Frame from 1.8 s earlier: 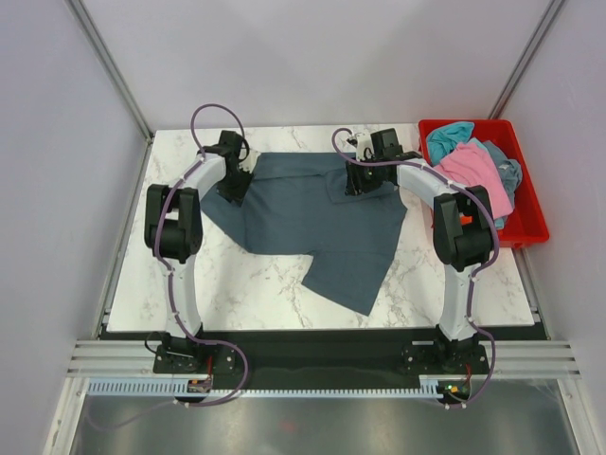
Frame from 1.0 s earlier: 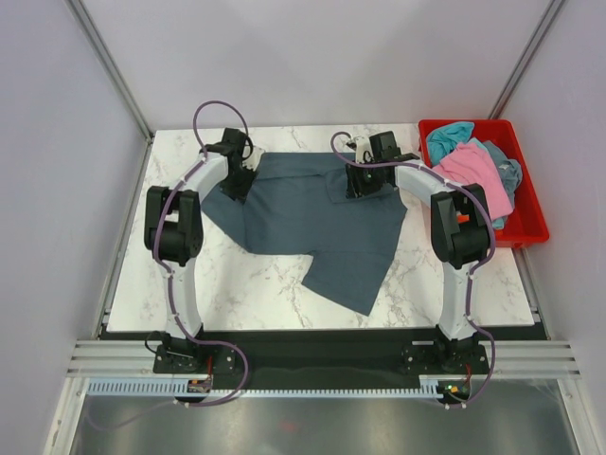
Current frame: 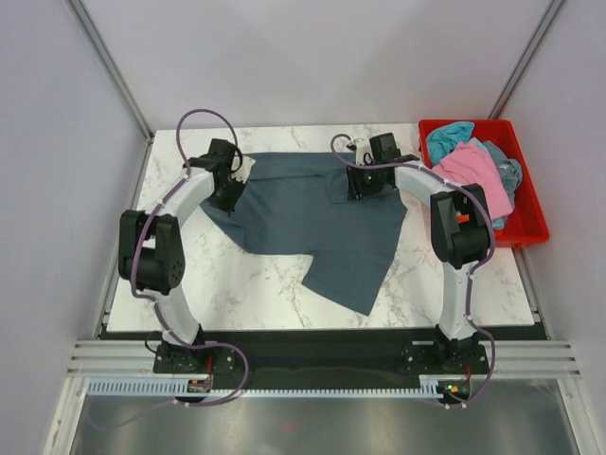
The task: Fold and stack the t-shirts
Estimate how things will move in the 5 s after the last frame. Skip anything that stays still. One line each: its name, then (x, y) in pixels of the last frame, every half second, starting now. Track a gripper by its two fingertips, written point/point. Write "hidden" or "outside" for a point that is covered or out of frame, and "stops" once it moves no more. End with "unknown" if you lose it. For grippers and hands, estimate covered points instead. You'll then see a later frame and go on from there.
robot's left gripper: (229, 214)/(229, 214) (212, 242)/(212, 242) (187, 241)/(204, 246) (191, 206)/(214, 212) (210, 171)/(224, 174) (214, 167)/(227, 169) (215, 175)/(228, 178) (217, 181)/(230, 183) (218, 183)/(231, 185) (221, 183)/(234, 185) (221, 183)/(240, 186)
robot's right gripper: (348, 199)/(357, 195) (348, 199)/(357, 195) (347, 200)/(357, 197) (356, 189)/(367, 186) (364, 159)/(375, 157) (346, 170)/(356, 167) (328, 192)/(335, 188) (332, 204)/(338, 201) (334, 201)/(334, 200) (328, 201)/(328, 201) (317, 208)/(327, 204)

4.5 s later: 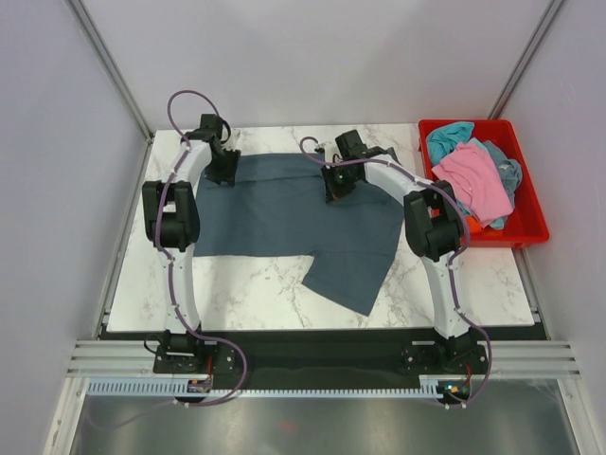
robot's left gripper: (221, 183)/(234, 185) (222, 183)/(242, 186) (229, 176)/(253, 187) (226, 214)/(249, 225) (230, 232)/(253, 241) (227, 231)/(250, 241) (226, 230)/(249, 239) (226, 230)/(249, 239) (223, 230)/(247, 239) (200, 227)/(222, 227) (190, 237)/(211, 233)
robot's right gripper: (327, 202)/(327, 202) (318, 207)/(328, 203) (349, 219)/(358, 207) (356, 292)/(357, 277) (377, 320)/(375, 307) (370, 318)/(367, 307) (367, 324)/(363, 312) (365, 320)/(362, 311) (360, 299)/(360, 299) (353, 270)/(353, 270) (354, 265)/(354, 265)

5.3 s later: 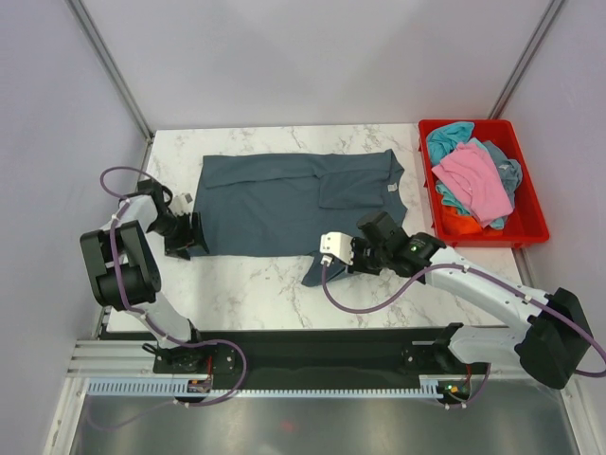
robot's left gripper: (190, 258)/(208, 252) (185, 262)/(203, 256) (183, 259)/(201, 253) (184, 259)/(201, 253) (184, 259)/(201, 253) (178, 246)/(197, 241) (175, 235)/(194, 230) (197, 219)/(197, 219) (200, 218)/(200, 218) (200, 218)/(200, 218) (189, 222)/(211, 214)
robot's right gripper: (353, 262)/(353, 262) (353, 262)/(353, 262) (355, 260)/(355, 260) (355, 258)/(355, 258) (356, 257)/(356, 257) (356, 257)/(356, 257) (357, 255)/(357, 255) stops

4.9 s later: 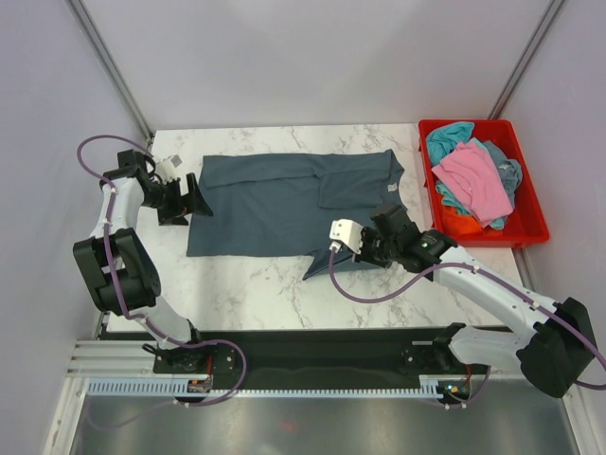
robot's left gripper: (189, 222)/(211, 214) (189, 223)/(212, 215) (192, 222)/(210, 215) (188, 248)/(212, 239) (183, 260)/(205, 254) (184, 259)/(205, 252) (183, 252)/(203, 247) (201, 224)/(201, 224) (191, 203)/(212, 196) (208, 180)/(208, 180) (200, 184)/(217, 178)

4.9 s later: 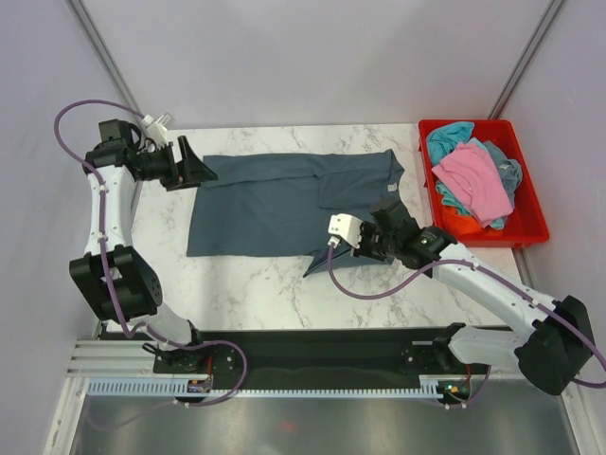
dark blue-gray t-shirt: (301, 208) (301, 208) (301, 209) (301, 209) (301, 209) (301, 209) (303, 205) (304, 198) (304, 193) (302, 188) (301, 186)
robot's left gripper: (201, 183)/(216, 177) (200, 221)/(220, 213) (192, 242)/(200, 240) (181, 249)/(206, 244) (183, 258)/(204, 254) (195, 256)/(195, 256) (195, 238)/(195, 238) (209, 222)/(209, 222) (210, 212)/(210, 212) (208, 186)/(208, 186) (205, 178)/(205, 178)
robot's right gripper: (359, 244)/(359, 244) (360, 244)/(360, 244) (361, 248)/(361, 248) (361, 248)/(361, 248) (361, 248)/(361, 248) (361, 248)/(361, 248) (372, 236)/(372, 236) (376, 186)/(376, 186) (375, 162)/(375, 162) (373, 140)/(373, 140) (371, 136)/(371, 136)

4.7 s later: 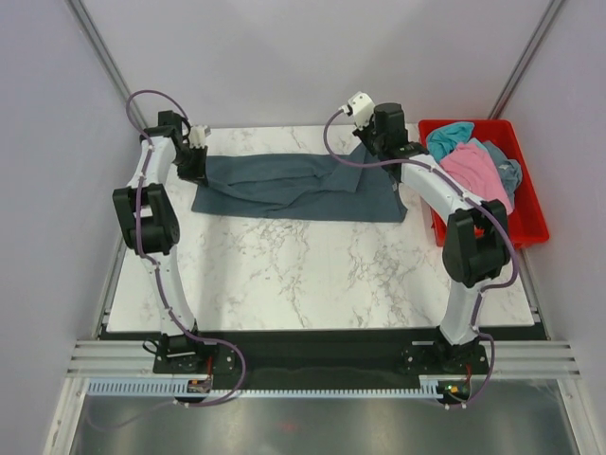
robot's left gripper: (207, 185)/(207, 185) (205, 179)/(205, 179) (194, 176)/(210, 177) (189, 185)/(211, 185) (193, 194)/(209, 194) (201, 200)/(201, 200) (186, 212)/(206, 211) (198, 195)/(217, 194) (216, 204)/(231, 203) stops
robot's right gripper: (373, 134)/(373, 134) (369, 135)/(369, 135) (369, 132)/(369, 132) (369, 134)/(369, 134) (369, 134)/(369, 134) (369, 134)/(369, 134) (365, 139)/(371, 135) (355, 142)/(368, 134) (328, 193)/(336, 187) (333, 191)/(340, 185) (337, 175)/(337, 175)

